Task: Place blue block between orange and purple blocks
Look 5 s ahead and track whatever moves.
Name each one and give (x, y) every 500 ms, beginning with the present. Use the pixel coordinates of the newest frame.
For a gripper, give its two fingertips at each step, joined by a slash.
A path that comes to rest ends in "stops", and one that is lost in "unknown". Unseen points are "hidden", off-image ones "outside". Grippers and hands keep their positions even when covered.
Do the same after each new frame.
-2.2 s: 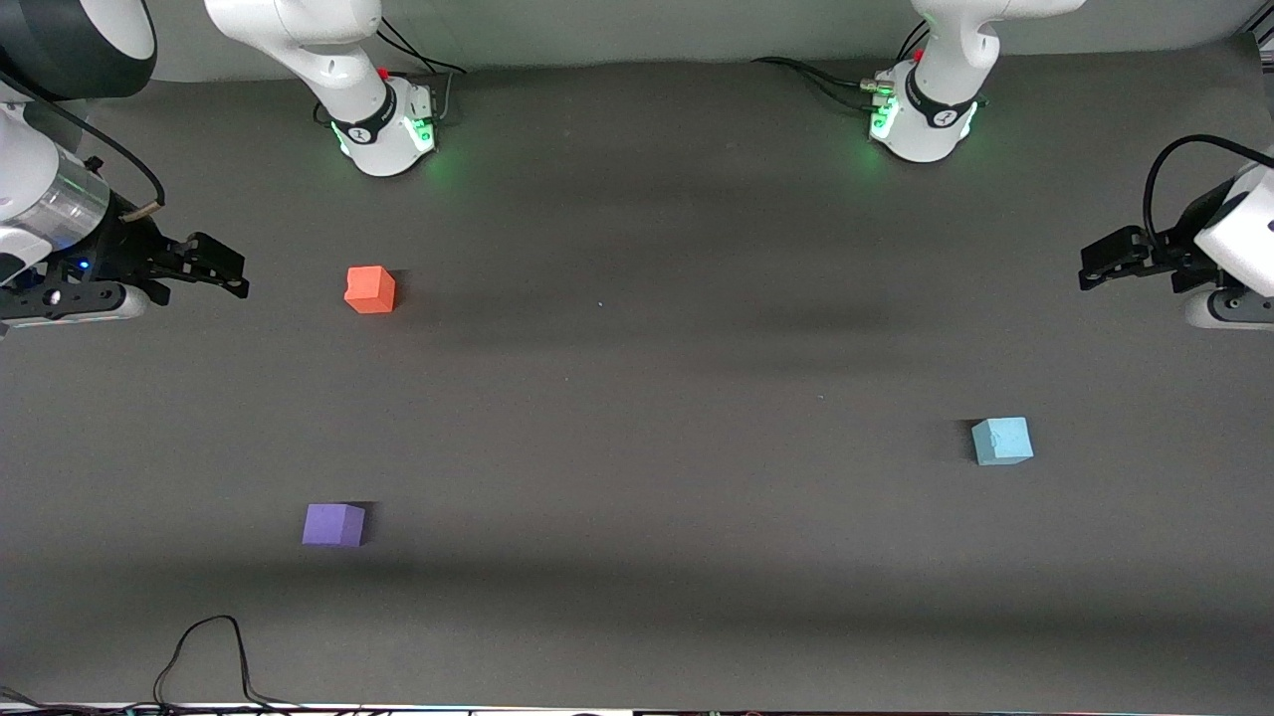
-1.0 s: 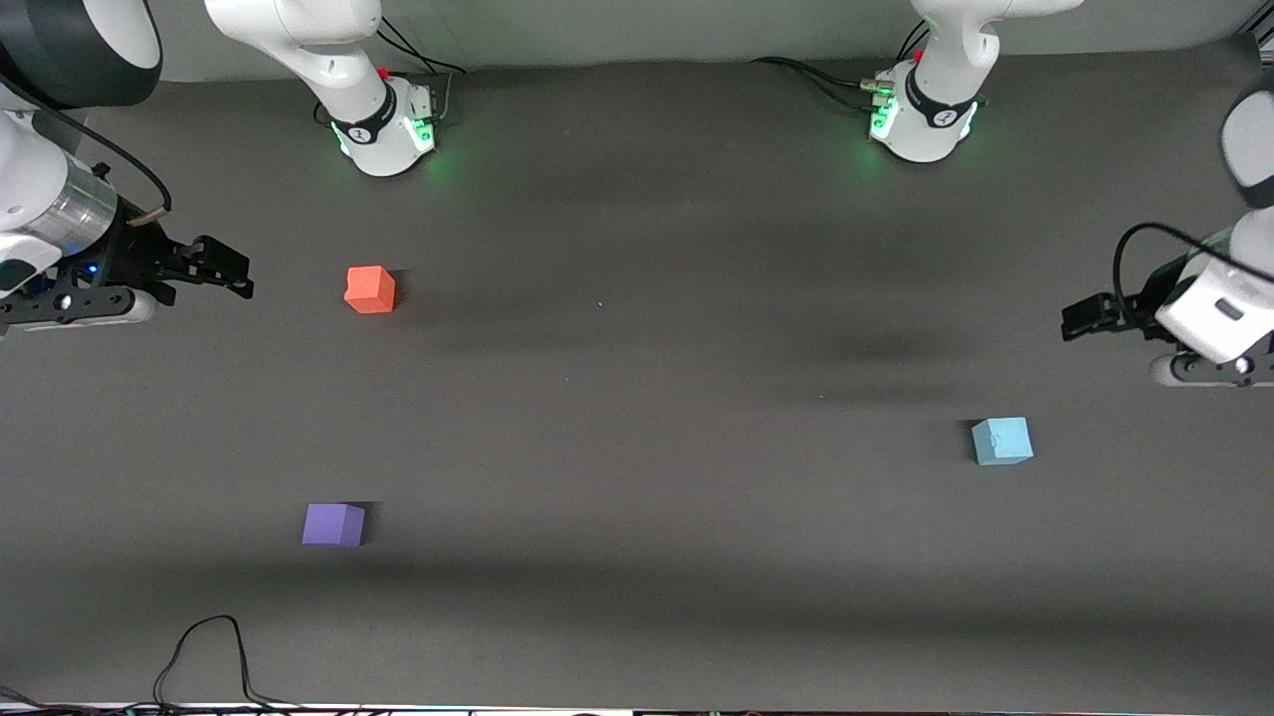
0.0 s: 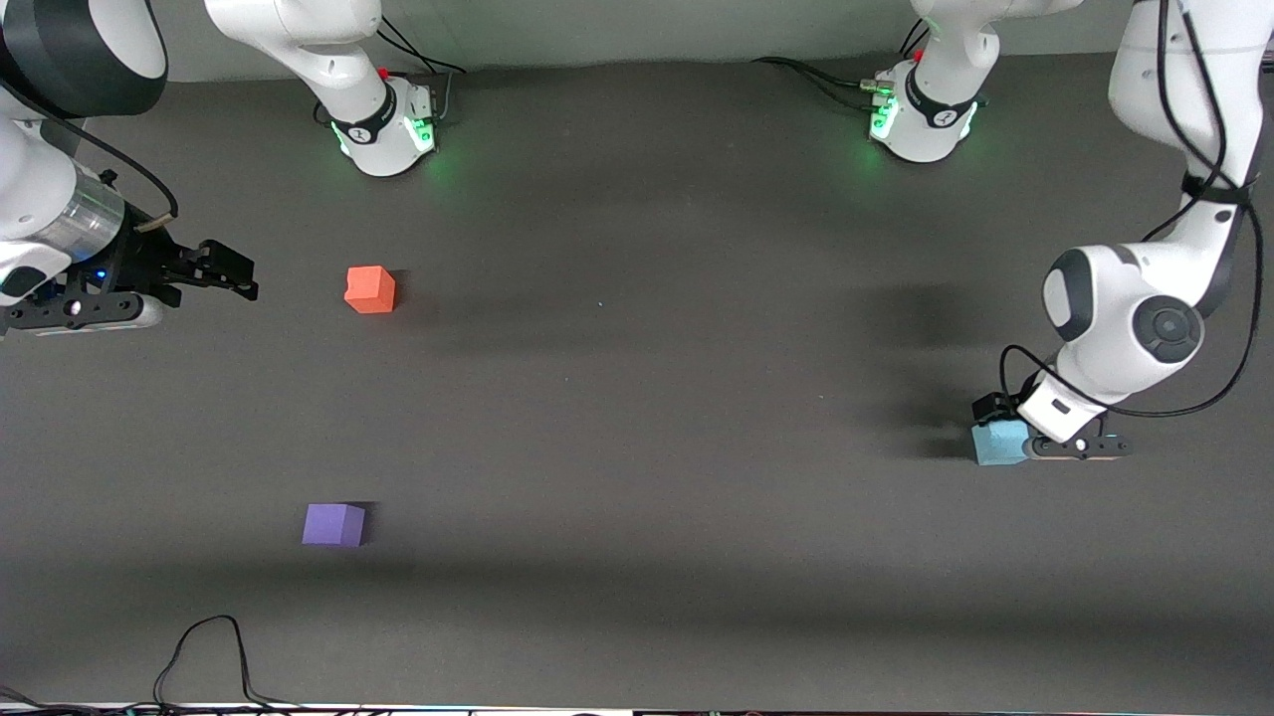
light blue block: (1001, 442) (1001, 442) (1003, 444) (1026, 442) (985, 423) (831, 395) (678, 366) (596, 357) stops
robot's left gripper: (983, 421)/(1039, 420) (972, 427)/(1024, 427) (981, 430)/(1013, 430) (1000, 433)/(1031, 433) (1003, 413)/(1039, 410) (771, 379)/(807, 372) (583, 311)/(615, 311) (585, 348)/(612, 347) (582, 351)/(619, 350) (581, 357)/(633, 354) (681, 392)/(745, 384)
robot's right gripper: (183, 300)/(253, 293) (185, 300)/(255, 294) (185, 300)/(255, 294) (192, 301)/(256, 295) (190, 300)/(257, 294) (189, 300)/(258, 293) (190, 299)/(259, 293) (192, 299)/(261, 292) (192, 299)/(261, 292) (192, 299)/(261, 292) (237, 291)/(305, 286)

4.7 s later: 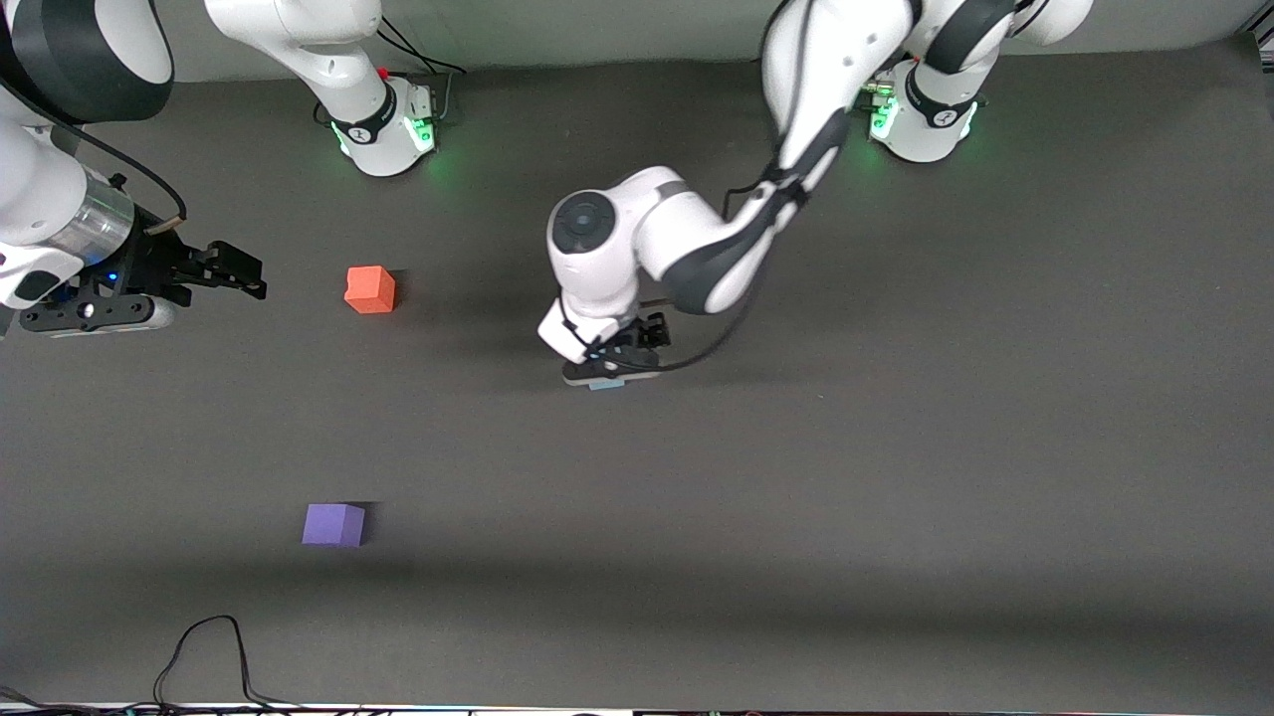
light blue block: (603, 364) (603, 364) (603, 364) (603, 364) (603, 364) (603, 364) (603, 364) (602, 365) (575, 371) (474, 317) (338, 282)
robot's left gripper: (590, 359)/(647, 353) (791, 426)/(856, 416) (1009, 388)/(1079, 384) (1073, 317)/(1153, 317) (1082, 288)/(1166, 288) stops
robot's right gripper: (194, 299)/(262, 292) (298, 273)/(366, 271) (512, 206)/(582, 203) (538, 236)/(606, 233) (556, 302)/(615, 297) (569, 355)/(621, 351) (571, 369)/(622, 366) (576, 371)/(622, 371) (570, 373)/(601, 375) (458, 315)/(497, 314) (331, 286)/(373, 281)

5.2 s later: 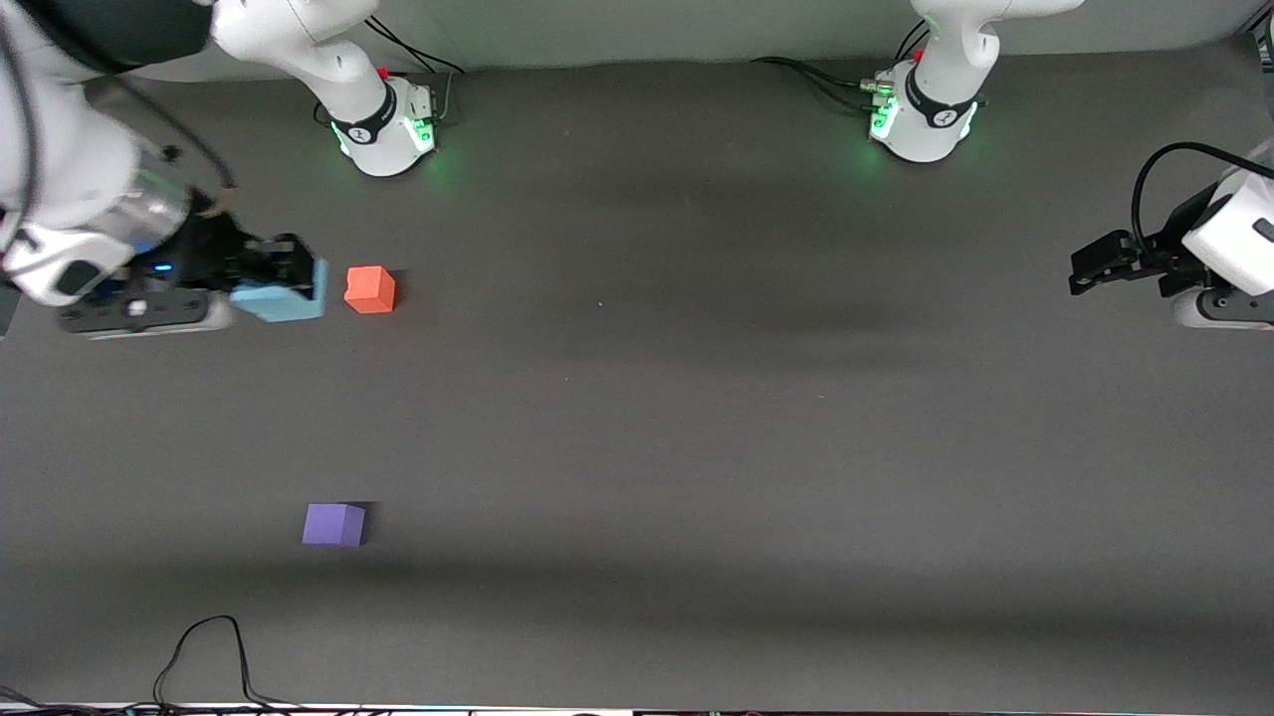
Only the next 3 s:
light blue block: (281, 290) (147, 296) (181, 328) (285, 374) (345, 389) stops
robot's right gripper: (272, 295)/(315, 292) (135, 310)/(177, 307) (169, 344)/(205, 341) (287, 389)/(317, 387) (338, 397)/(366, 395) (336, 403)/(366, 400) (293, 400)/(344, 397)

